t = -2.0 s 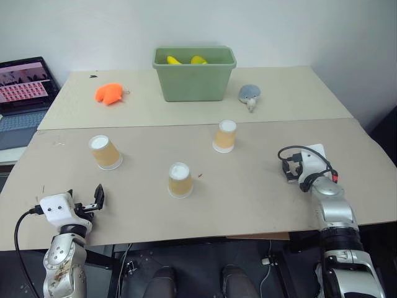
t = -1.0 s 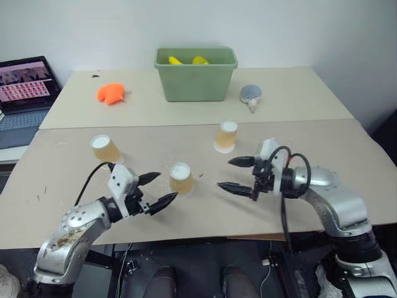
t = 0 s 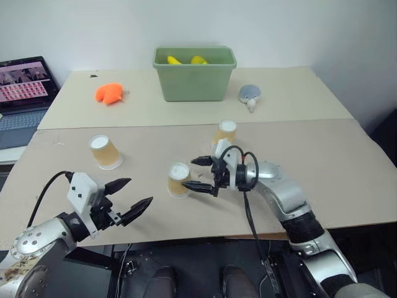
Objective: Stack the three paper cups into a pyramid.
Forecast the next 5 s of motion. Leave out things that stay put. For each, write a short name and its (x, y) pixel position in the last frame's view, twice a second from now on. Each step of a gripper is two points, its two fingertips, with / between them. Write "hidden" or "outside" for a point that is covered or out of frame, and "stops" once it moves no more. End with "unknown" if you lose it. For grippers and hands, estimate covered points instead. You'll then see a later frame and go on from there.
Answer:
tan paper cup: (180, 181) (180, 181) (179, 178) (172, 157) (171, 158) (171, 161) (170, 161) (166, 161) stops
tan paper cup: (225, 137) (225, 137) (225, 137) (223, 137) (223, 137) (224, 137) (222, 136) (217, 135) (216, 132) stops
left gripper: (131, 179)/(153, 197) (130, 178)/(153, 195) (131, 178)/(154, 194) (135, 178)/(158, 195) (138, 180)/(160, 197) (140, 179)/(162, 196) (143, 178)/(164, 195) (141, 177)/(163, 194) stops
right gripper: (190, 162)/(181, 183) (177, 160)/(166, 181) (176, 161)/(168, 178) (170, 138)/(160, 154) (169, 141)/(159, 155) (179, 141)/(165, 159) (213, 135)/(197, 148) (245, 133)/(227, 142) (233, 123)/(216, 132) (226, 119)/(208, 127) (223, 117)/(205, 125)

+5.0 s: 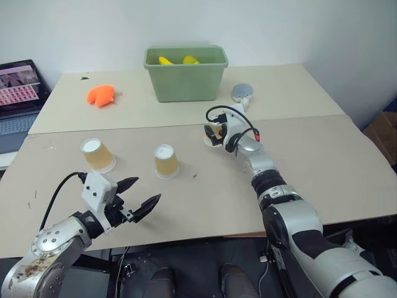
tan paper cup: (215, 131) (215, 131) (212, 134) (194, 156) (185, 163) (187, 163) (189, 163) stops
tan paper cup: (99, 156) (99, 156) (100, 155) (99, 156) (99, 156) (99, 156) (102, 154) (105, 153) (105, 153) (105, 153) (108, 152)
left gripper: (139, 178)/(161, 194) (139, 178)/(161, 194) (140, 179)/(162, 196) (140, 178)/(163, 194) (141, 177)/(163, 194) (140, 176)/(163, 192) (109, 165)/(138, 171) (79, 153)/(110, 153) (84, 145)/(115, 147) (86, 140)/(114, 142) (93, 138)/(120, 141)
right gripper: (223, 117)/(205, 125) (220, 119)/(207, 124) (221, 122)/(205, 130) (199, 143)/(187, 153) (189, 150)/(178, 161) (192, 147)/(177, 163) (200, 125)/(185, 143) (187, 150)/(186, 184) (196, 146)/(190, 173) (197, 143)/(190, 169) (199, 142)/(190, 167)

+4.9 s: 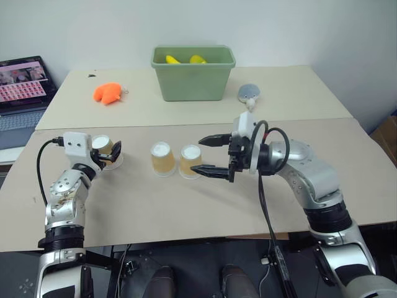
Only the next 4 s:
tan paper cup: (107, 153) (111, 151) (150, 81) (160, 101) (170, 120) (176, 132) stops
left gripper: (92, 138)/(120, 141) (99, 138)/(121, 141) (140, 63)/(161, 73) (154, 83)/(171, 95) (168, 103)/(180, 118) (176, 115)/(186, 133) (177, 114)/(187, 135) (175, 104)/(182, 122) (171, 91)/(179, 109)
right gripper: (198, 142)/(190, 168) (200, 141)/(191, 166) (203, 138)/(190, 160) (208, 138)/(194, 158) (213, 138)/(197, 156) (216, 138)/(200, 155) (216, 138)/(200, 155) (215, 139)/(199, 155) (212, 137)/(197, 154)

